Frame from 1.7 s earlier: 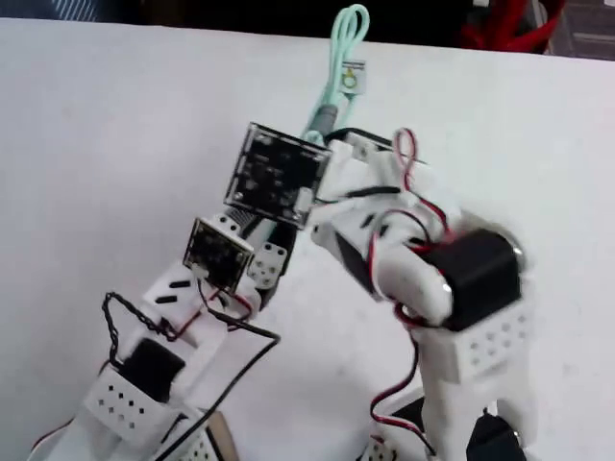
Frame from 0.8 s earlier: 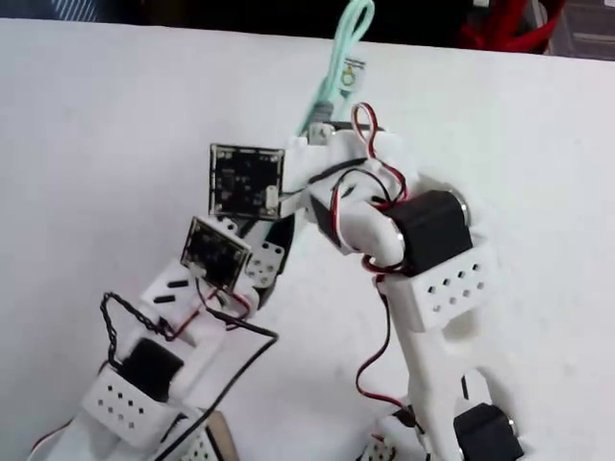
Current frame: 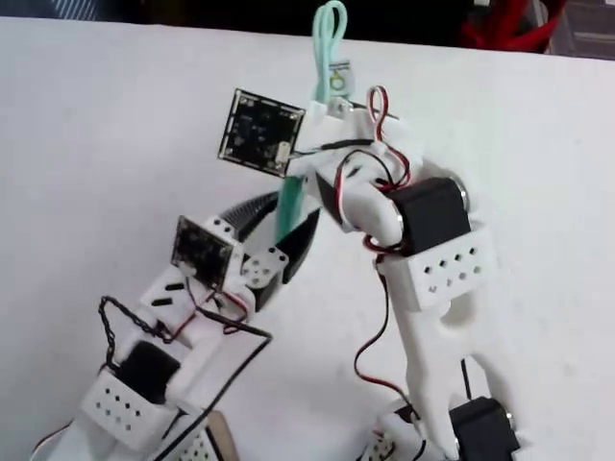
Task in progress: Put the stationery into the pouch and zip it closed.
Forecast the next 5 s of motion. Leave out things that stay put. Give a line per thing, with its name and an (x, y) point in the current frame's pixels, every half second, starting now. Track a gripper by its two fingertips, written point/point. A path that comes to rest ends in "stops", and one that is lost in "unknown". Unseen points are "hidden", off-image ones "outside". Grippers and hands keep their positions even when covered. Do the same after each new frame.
clear zip pouch with mint trim: (302, 190) (298, 190) (294, 189) (295, 187) (297, 184) (296, 180) (298, 175) (302, 174) (311, 176) stops
left gripper: (279, 192)/(319, 209) (271, 184)/(303, 200) (264, 176)/(288, 190) (271, 181)/(295, 193) (278, 186)/(302, 195) (269, 182)/(286, 186) (270, 181)/(286, 185) (271, 183)/(287, 187) (276, 192)/(291, 195) stops
right gripper: (304, 141)/(312, 131) (299, 143)/(308, 133) (295, 146)/(304, 136) (293, 136)/(302, 127) (292, 123)/(302, 115) (300, 106)/(310, 98) (308, 80)/(319, 73) (313, 74)/(326, 67) (326, 91)/(353, 77) (340, 72)/(390, 61) (318, 40)/(382, 36)

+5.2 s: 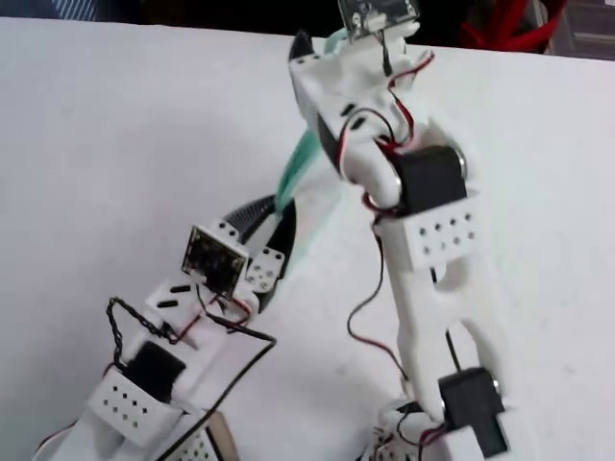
right gripper: (301, 31)/(365, 29) (320, 17)/(371, 24) (332, 20)/(377, 26) (324, 44)/(358, 45) (325, 36)/(345, 35) (354, 10)/(369, 10) (408, 0)/(421, 0) (438, 1)/(450, 0) (438, 2)/(450, 0) outside (369, 65)/(404, 51)

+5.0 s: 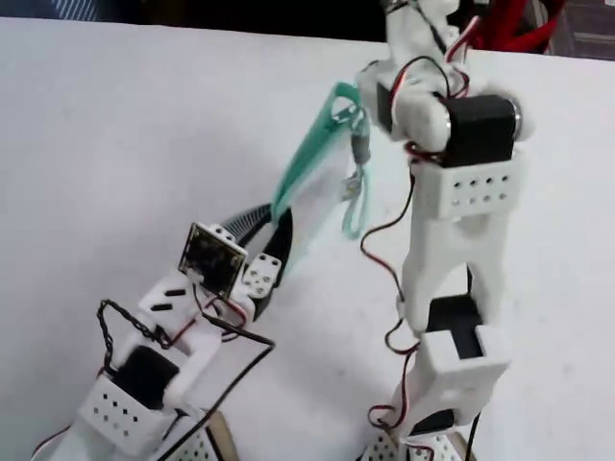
clear zip pouch with mint trim: (315, 182) (315, 182) (315, 182) (315, 182) (314, 182) (310, 178) (306, 175) (306, 173) (307, 171) (296, 167) (260, 152)
left gripper: (273, 203)/(289, 207) (273, 203)/(289, 207) (273, 203)/(289, 207) (273, 203)/(289, 207) (273, 203)/(289, 207) (271, 202)/(288, 206) (270, 201)/(287, 204) (269, 200)/(286, 203) (269, 198)/(285, 200) (255, 188)/(271, 190) (221, 162)/(235, 165)
right gripper: (369, 65)/(404, 51) (338, 134)/(363, 101) (343, 140)/(362, 105) (349, 147)/(360, 108) (351, 145)/(358, 108) (343, 113)/(353, 89) (335, 80)/(347, 70) (337, 58)/(351, 55) (349, 49)/(367, 46) (376, 84)/(412, 78) (412, 175)/(455, 170)

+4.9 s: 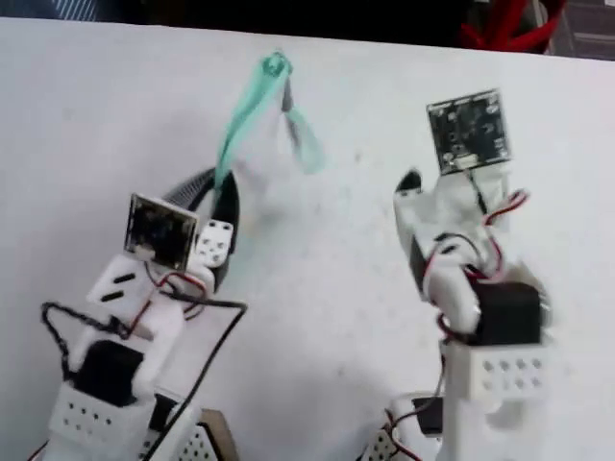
clear zip pouch with mint trim: (258, 156) (270, 139) (285, 133) (307, 174) (324, 213) (322, 238) (320, 264) (318, 269) (316, 269) (308, 249) (305, 241)
left gripper: (216, 168)/(231, 171) (241, 136)/(254, 141) (267, 119)/(281, 128) (298, 163)/(325, 185) (311, 202)/(346, 233) (256, 217)/(276, 242) (201, 232)/(205, 250) (202, 222)/(207, 235) (217, 206)/(227, 215) (220, 182)/(231, 188) (162, 141)/(169, 153)
right gripper: (413, 170)/(457, 165) (406, 193)/(445, 190) (402, 211)/(436, 211) (409, 210)/(442, 211) (416, 211)/(448, 214) (425, 219)/(456, 222) (434, 228)/(464, 230) (425, 227)/(452, 228) (413, 223)/(436, 224) (404, 204)/(429, 206) (409, 174)/(437, 174)

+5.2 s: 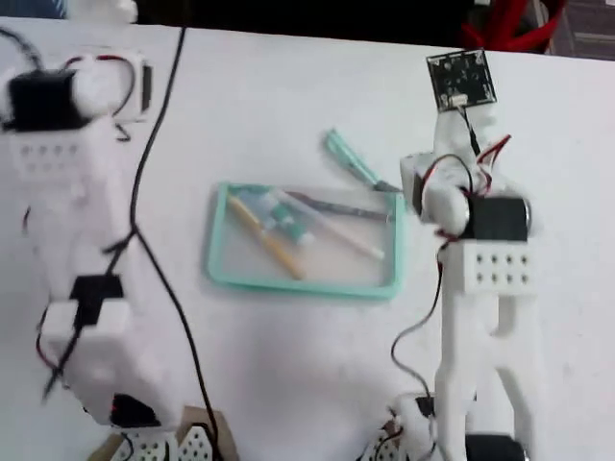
left gripper: (123, 120)/(127, 137) (122, 156)/(126, 168) (121, 192)/(126, 198) (128, 228)/(135, 229) (157, 255)/(165, 256) (168, 289)/(176, 291) (169, 307)/(178, 308) stops
right gripper: (415, 159)/(445, 158) (429, 190)/(452, 188) (442, 221)/(460, 219) (446, 243)/(459, 242) (413, 251)/(425, 250) (398, 279)/(409, 279) (396, 305)/(406, 305) (395, 314)/(406, 314) stops

